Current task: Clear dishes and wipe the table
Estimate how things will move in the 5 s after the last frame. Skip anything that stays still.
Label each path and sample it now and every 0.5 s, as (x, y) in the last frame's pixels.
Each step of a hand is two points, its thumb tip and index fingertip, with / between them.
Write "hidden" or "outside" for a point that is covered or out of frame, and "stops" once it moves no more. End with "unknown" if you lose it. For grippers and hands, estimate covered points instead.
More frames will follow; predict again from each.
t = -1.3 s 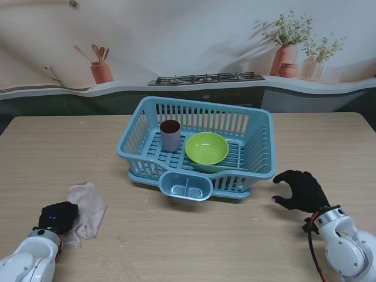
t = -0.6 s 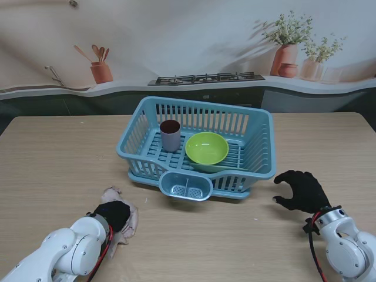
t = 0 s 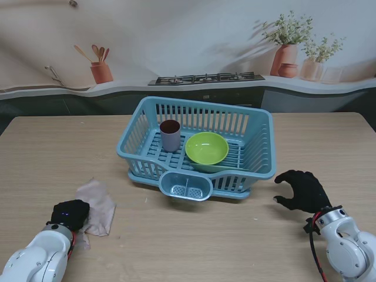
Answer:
pale pink cloth: (94, 210) (91, 207) (99, 184) (90, 192) (81, 200) (86, 191) (97, 177) (95, 179) (92, 181) (90, 183) (98, 175)
left black-gloved robot hand: (88, 212)/(87, 205) (86, 207)/(85, 200) (94, 182)/(93, 175) (86, 194)/(85, 187) (78, 208)/(77, 201) (87, 194)/(86, 188) (98, 174)/(96, 167) (97, 176)/(95, 169) (95, 179)/(94, 172) (93, 182)/(92, 175) (100, 170)/(99, 164)

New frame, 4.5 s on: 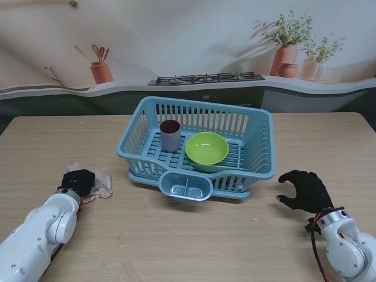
pale pink cloth: (90, 183) (98, 175) (88, 185) (85, 187) (90, 181) (92, 177) stops
left black-gloved robot hand: (93, 182)/(92, 175) (100, 170)/(99, 164) (88, 189)/(87, 182) (86, 190)/(85, 183) (91, 179)/(91, 170) (92, 178)/(92, 164) (91, 178)/(94, 162) (93, 182)/(95, 167) (97, 187)/(98, 173) (98, 190)/(101, 176) (98, 193)/(103, 179)

